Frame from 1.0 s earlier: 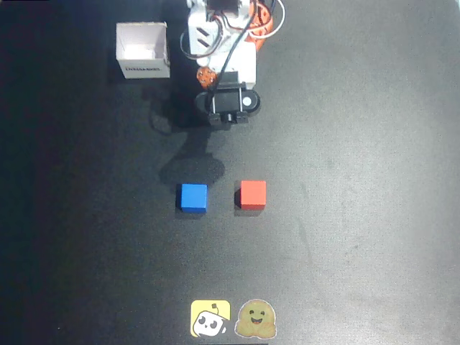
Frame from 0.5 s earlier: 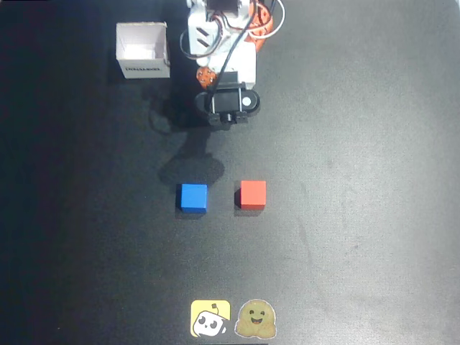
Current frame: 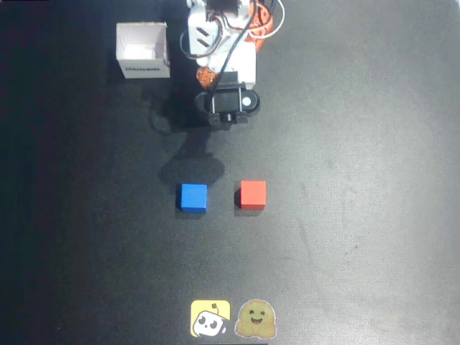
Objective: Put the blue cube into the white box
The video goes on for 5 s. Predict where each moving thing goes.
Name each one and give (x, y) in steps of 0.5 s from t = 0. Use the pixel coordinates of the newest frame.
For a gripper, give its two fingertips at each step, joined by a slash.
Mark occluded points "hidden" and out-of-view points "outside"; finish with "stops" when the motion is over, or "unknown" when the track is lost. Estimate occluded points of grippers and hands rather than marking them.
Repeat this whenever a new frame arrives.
gripper: (223, 121)/(223, 121) (223, 121)/(223, 121) (224, 121)/(224, 121) (221, 117)/(221, 117) (195, 155)/(195, 155) (188, 190)/(188, 190) (197, 208)/(200, 193) (200, 215)/(204, 195) (199, 216)/(202, 202) (173, 185)/(181, 172) (102, 86)/(117, 79)

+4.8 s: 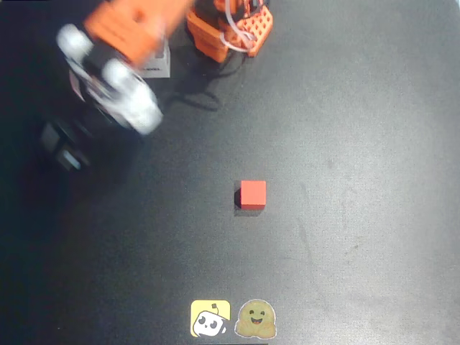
blue cube: hidden (107, 51) (129, 38) (137, 34) (138, 34) (150, 56) (150, 56) hidden (150, 56) stops
gripper: (124, 122)/(138, 113) (87, 52)/(103, 48) (111, 37)/(127, 35) (119, 33)/(135, 31) (121, 33)/(138, 30) (122, 33)/(146, 29) (106, 39)/(106, 39) (156, 128)/(156, 127) (231, 137)/(231, 137) (234, 141)/(234, 141) (233, 132)/(233, 132)

